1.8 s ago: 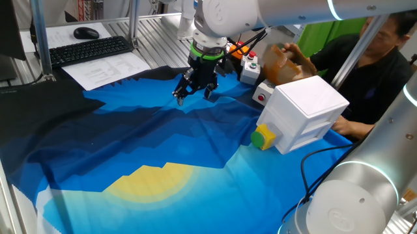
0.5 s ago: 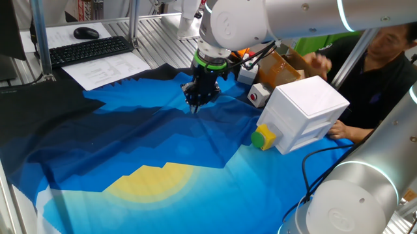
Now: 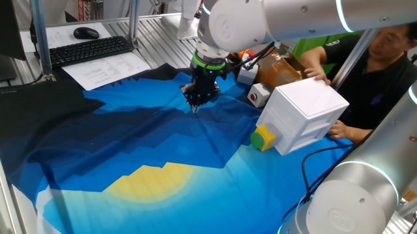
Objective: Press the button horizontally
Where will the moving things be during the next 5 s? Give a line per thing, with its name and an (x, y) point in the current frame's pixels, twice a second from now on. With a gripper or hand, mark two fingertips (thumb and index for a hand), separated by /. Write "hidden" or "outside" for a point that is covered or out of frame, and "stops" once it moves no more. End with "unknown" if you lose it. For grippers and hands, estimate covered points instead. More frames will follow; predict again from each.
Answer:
green push button with yellow housing: (263, 138) (250, 149) (242, 154) stops
white plastic drawer unit: (302, 115) (289, 123) (283, 127) (282, 127) (282, 127) (282, 128) (281, 129) (281, 129) (280, 127) stops
brown cardboard box: (283, 72) (282, 73) (283, 73) (286, 74) (289, 75) (304, 79) (319, 93) (323, 106) (324, 107) (326, 105) (327, 104)
human hand on the left: (305, 72)/(313, 78) (296, 75)/(294, 81) (293, 77)/(292, 86) outside outside outside outside (296, 88)/(286, 91) (291, 87)/(281, 90) (293, 85)/(284, 89) (293, 84)/(285, 89)
human hand on the right: (335, 121)/(328, 127) (333, 121)/(324, 127) (331, 118)/(323, 126) (317, 100)/(320, 112) (311, 93)/(317, 107) (320, 97)/(320, 108) (334, 113)/(326, 120) (337, 123)/(320, 133) (333, 120)/(312, 134) stops
gripper: (193, 111)/(193, 111) (197, 112)/(197, 112) (198, 115)/(198, 115) (197, 115)/(197, 115) (196, 116)/(196, 116) (196, 118)/(196, 118) (196, 118)/(196, 118) (195, 119)/(195, 119) (191, 120)/(191, 120) (185, 122)/(185, 122) (183, 123)/(183, 123)

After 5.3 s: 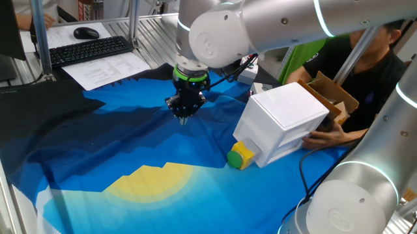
human hand on the left: (293, 84)/(285, 89) (291, 81)/(281, 86) outside outside outside outside outside (280, 89)/(272, 91) stops
human hand on the right: (334, 122)/(310, 133) (356, 125)/(344, 131) (349, 123)/(340, 130) (346, 123)/(339, 130) (347, 126)/(339, 132) outside outside outside outside outside outside
gripper: (181, 123)/(181, 123) (184, 130)/(184, 130) (197, 144)/(197, 144) (200, 145)/(200, 145) (201, 145)/(201, 145) (201, 145)/(201, 145) (202, 145)/(202, 145) (202, 145)/(202, 145) (203, 147)/(203, 147) (210, 152)/(210, 152) (217, 156)/(217, 156)

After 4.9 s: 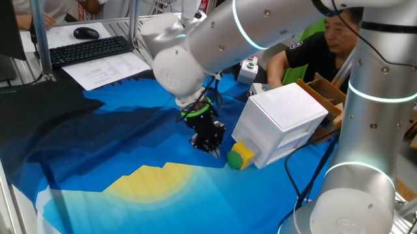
gripper: (215, 155)/(215, 155) (220, 157)/(220, 157) (225, 159)/(225, 159) (229, 159)/(229, 159) (229, 158)/(229, 158) (229, 158)/(229, 158) (229, 158)/(229, 158) (229, 158)/(229, 158) (229, 158)/(229, 158) (232, 160)/(232, 160) (232, 160)/(232, 160)

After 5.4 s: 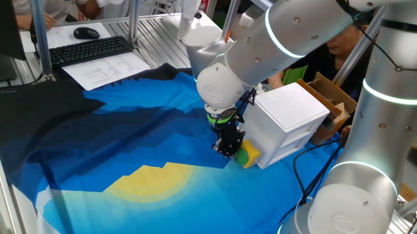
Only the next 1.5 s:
gripper: (234, 159)/(234, 159) (232, 157)/(232, 157) (221, 148)/(221, 148) (216, 138)/(216, 138)

